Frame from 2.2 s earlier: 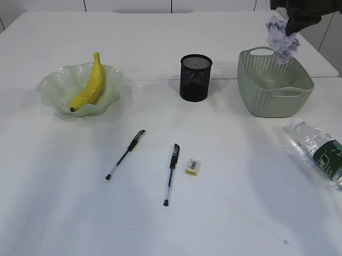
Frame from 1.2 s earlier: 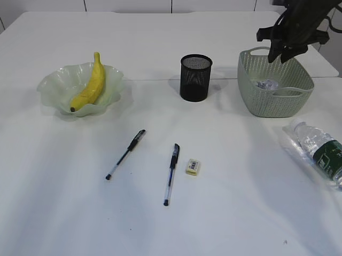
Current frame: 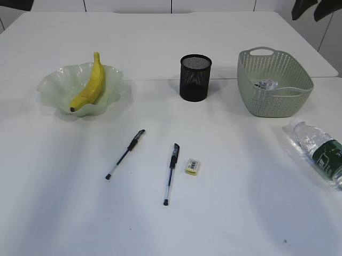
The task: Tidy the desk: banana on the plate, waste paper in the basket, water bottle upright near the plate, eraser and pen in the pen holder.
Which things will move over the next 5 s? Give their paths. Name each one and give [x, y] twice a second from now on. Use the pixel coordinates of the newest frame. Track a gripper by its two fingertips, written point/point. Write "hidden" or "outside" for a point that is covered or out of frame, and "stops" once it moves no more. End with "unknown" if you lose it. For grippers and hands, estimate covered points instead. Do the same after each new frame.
robot's left gripper: outside/[37, 1] [18, 5]/[25, 6] [18, 7]/[26, 8] [19, 10]/[26, 11] [19, 11]/[26, 12] [19, 12]/[26, 13] [19, 12]/[26, 13] [19, 13]/[26, 14] [19, 13]/[26, 14] stops
robot's right gripper: [298, 17]/[317, 19] outside [337, 115]/outside [333, 123]/outside [325, 119]/outside [312, 126]/[341, 118] [302, 131]/[329, 123] [299, 129]/[325, 121] [304, 138]/[328, 130] [303, 142]/[326, 134] [303, 146]/[325, 138]

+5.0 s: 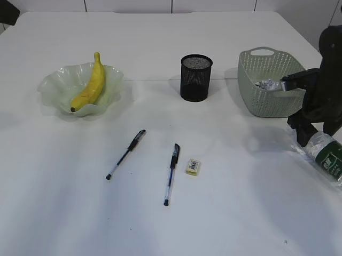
clear water bottle with green label: [323, 152] [325, 151] [326, 150] [323, 149] [300, 139] [272, 123] [238, 85] [220, 55] [211, 30] [201, 9] [187, 5]
robot's left gripper: [17, 15]/[24, 16] [16, 16]/[23, 17] [16, 17]/[23, 19] [15, 17]/[22, 19] [15, 17]/[22, 19] [17, 16]/[24, 17] [17, 14]/[24, 16] [19, 10]/[27, 10] outside outside outside
robot's right gripper: [303, 145]/[325, 138] [304, 147]/[323, 139] [305, 150]/[322, 142] [307, 152]/[320, 146] [278, 123]/[291, 122] [249, 112]/[261, 114] [220, 73]/[228, 77] [208, 23]/[213, 26] outside outside outside

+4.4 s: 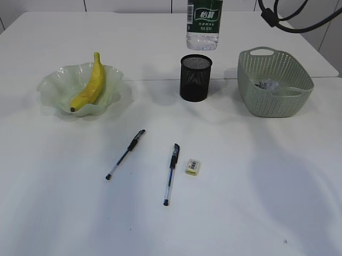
clear water bottle with green label: [204, 10] [189, 6] [175, 3] [164, 1] [167, 6] [168, 8] [167, 7] [163, 4] [159, 5] [157, 6] [155, 6]
robot's left gripper: outside outside outside outside/[95, 2] outside [93, 8]/[97, 13] [114, 24]/[122, 29] [132, 33]/[144, 39] [132, 26]/[144, 32] [143, 11]/[156, 17] [147, 7]/[162, 15]

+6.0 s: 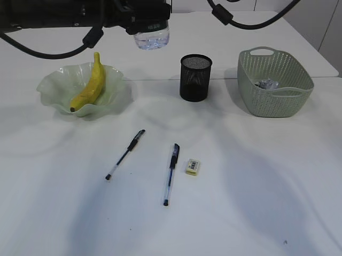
clear water bottle with green label: [150, 8] [146, 5] [142, 2] [140, 0] stops
robot's left gripper: [155, 5]/[173, 13] outside/[174, 5] outside/[173, 2] outside outside outside outside outside outside outside outside

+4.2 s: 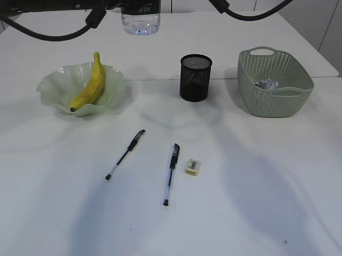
clear water bottle with green label: [140, 0] [139, 1] [137, 2] [131, 1] [125, 1] [116, 1] [103, 0] [96, 0] [96, 0] [96, 0] [88, 1]
robot's right gripper: outside outside outside outside outside outside outside outside outside outside [183, 0]/outside

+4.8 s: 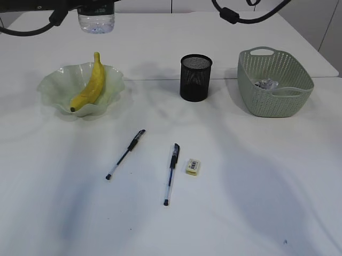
clear water bottle with green label: [96, 0] [80, 2] [64, 5] [49, 7] [39, 14] [39, 28] [39, 29] [42, 45] [37, 68] [33, 91] [35, 104]
robot's left gripper: outside outside outside [75, 4]/[80, 11] [64, 13]/[69, 23] [66, 30]/[70, 39] [66, 30]/[71, 39] [68, 52]/[74, 62] [68, 80]/[74, 90] [51, 95]/[58, 105] [57, 118]/[63, 127]
robot's right gripper: outside [219, 10]/[233, 10] [233, 2]/[247, 2] [240, 1]/outside [248, 25]/[267, 25] [282, 36]/[305, 37] outside outside outside stops

